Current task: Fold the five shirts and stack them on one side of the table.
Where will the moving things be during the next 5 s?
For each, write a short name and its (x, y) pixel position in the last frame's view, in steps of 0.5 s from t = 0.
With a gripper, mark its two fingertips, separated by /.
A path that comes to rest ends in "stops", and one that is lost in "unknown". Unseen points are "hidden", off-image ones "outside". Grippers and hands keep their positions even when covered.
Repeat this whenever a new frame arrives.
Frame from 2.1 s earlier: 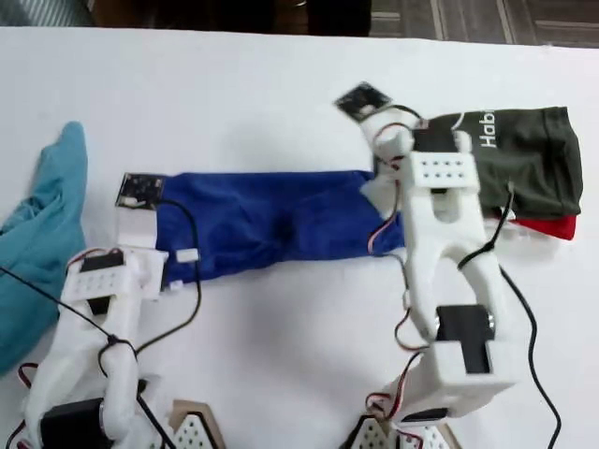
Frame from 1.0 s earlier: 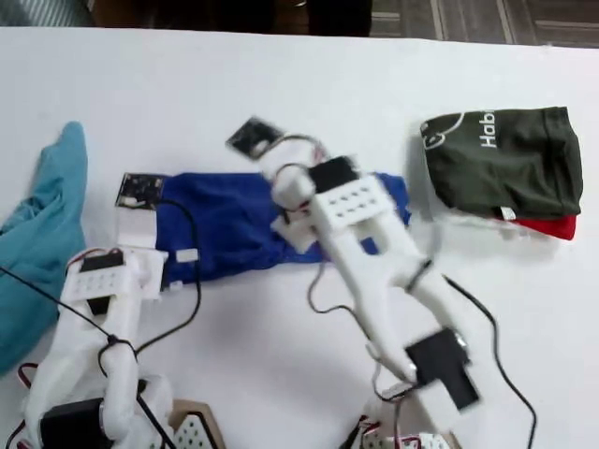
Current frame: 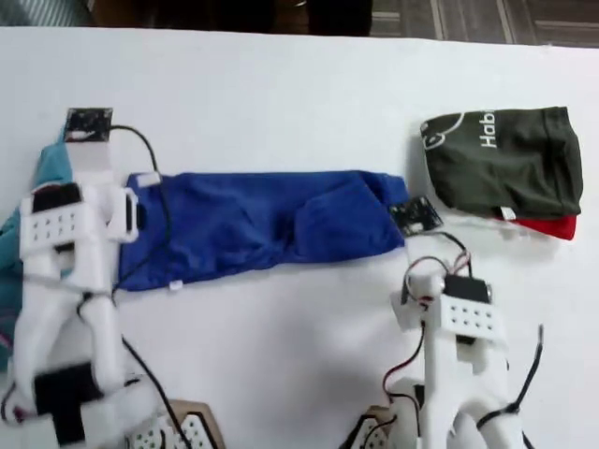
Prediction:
blue shirt: (261, 224) (261, 224) (261, 224) (262, 224) (263, 224) (264, 224) (254, 225) (235, 227) (259, 224) (296, 221) (304, 223)
left gripper: (134, 214)/(106, 217) (137, 214)/(105, 218) (140, 214)/(110, 219) (149, 216)/(126, 219) (155, 216)/(139, 218) (160, 215)/(150, 215) (146, 209)/(139, 210) (127, 195)/(119, 196) (210, 182)/(203, 180) (319, 184)/(313, 180) (349, 189)/(344, 185)
right gripper: (398, 285)/(413, 281) (409, 299)/(424, 295) (414, 304)/(429, 301) (414, 304)/(429, 301) (414, 304)/(429, 301) (414, 304)/(429, 301) (414, 304)/(429, 301) (416, 304)/(431, 302) (425, 303)/(440, 303) stops

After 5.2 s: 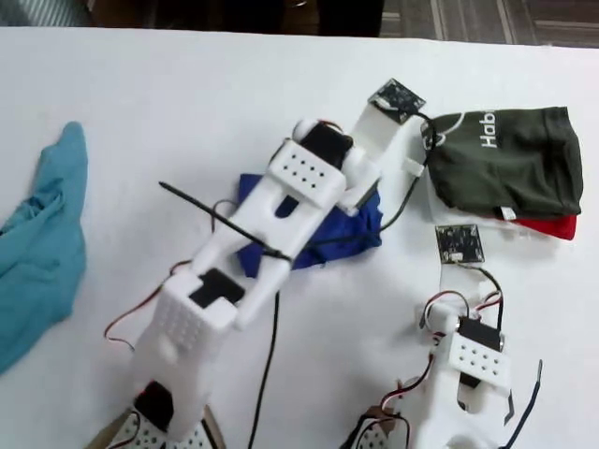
left gripper: (361, 192)/(356, 187) (325, 146)/(308, 138) (327, 172)/(309, 163) (352, 192)/(335, 181) (358, 178)/(351, 174) (357, 160)/(350, 156) (357, 160)/(350, 156) (365, 170)/(358, 166) (362, 180)/(353, 175) (356, 148)/(342, 141) (290, 124)/(276, 120)

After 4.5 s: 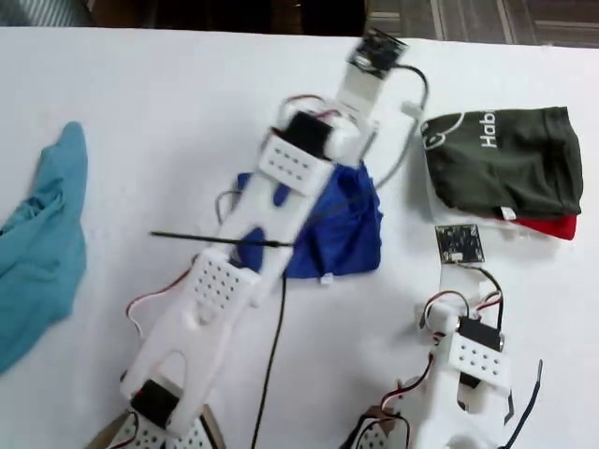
left gripper: (356, 148)/(342, 141) (290, 124)/(276, 120) (209, 130)/(194, 129) (153, 221)/(138, 222) (150, 261)/(136, 261) (149, 266)/(135, 266) stops
right gripper: (425, 303)/(440, 303) (425, 303)/(440, 303) (425, 303)/(440, 303) (408, 285)/(423, 283) (361, 245)/(376, 239) (305, 218)/(320, 208) (305, 215)/(321, 205) (319, 217)/(337, 208) (332, 221)/(346, 214) (346, 225)/(356, 220) (344, 223)/(354, 218)

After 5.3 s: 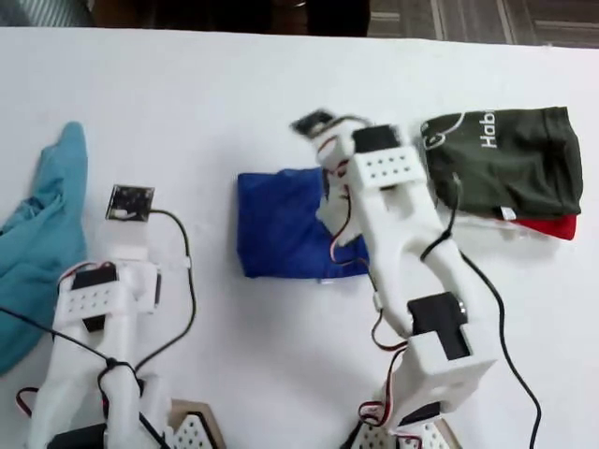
left gripper: (149, 266)/(135, 266) (149, 266)/(135, 266) (147, 257)/(133, 257) (201, 191)/(185, 188) (249, 181)/(231, 177) (252, 183)/(240, 179) (244, 180)/(236, 178) (257, 183)/(250, 181) (259, 180)/(250, 178) (249, 172)/(237, 170) (240, 164)/(224, 162)
right gripper: (330, 216)/(343, 209) (348, 192)/(362, 185) (359, 173)/(374, 166) (351, 223)/(366, 217) (363, 254)/(378, 249) (365, 268)/(380, 263) (365, 269)/(380, 265) (365, 269)/(380, 265) (366, 251)/(382, 246) (367, 220)/(384, 215) (368, 189)/(387, 184)

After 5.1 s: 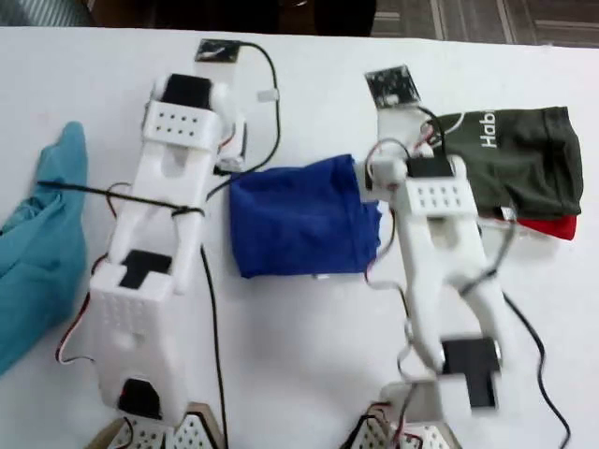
left gripper: (238, 163)/(222, 160) (226, 186)/(209, 182) (246, 228)/(230, 223) (244, 236)/(230, 231) (236, 222)/(222, 218) (228, 208)/(214, 204) (216, 198)/(201, 196) (196, 196)/(181, 195) (176, 194)/(161, 195) stops
right gripper: (369, 182)/(387, 178) (347, 160)/(367, 155) (342, 181)/(355, 178) (341, 168)/(352, 165) (347, 175)/(362, 171) (354, 181)/(371, 178) (357, 188)/(376, 185) (352, 196)/(373, 192) (347, 204)/(370, 199) (346, 203)/(369, 198) (342, 195)/(365, 190)

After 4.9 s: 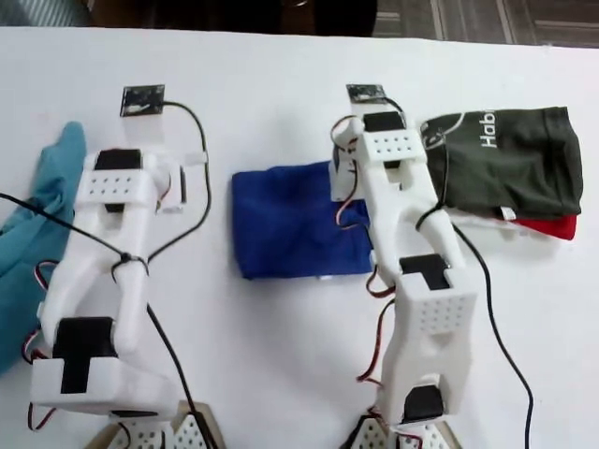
blue shirt: (305, 221) (305, 221) (305, 221) (305, 221) (301, 216) (395, 159) (465, 147) (491, 145) (502, 144) stops
left gripper: (176, 194)/(161, 195) (176, 194)/(161, 195) (176, 194)/(161, 195) (176, 194)/(161, 195) (176, 194)/(161, 195) (161, 192)/(146, 194) stops
right gripper: (343, 194)/(366, 189) (339, 202)/(362, 196) (340, 198)/(356, 194) (342, 194)/(350, 191) (337, 179)/(345, 176) (397, 140)/(405, 137) (493, 136)/(502, 133) (527, 141)/(536, 138) (540, 144)/(553, 140) (525, 143)/(541, 139) (502, 141)/(518, 138)

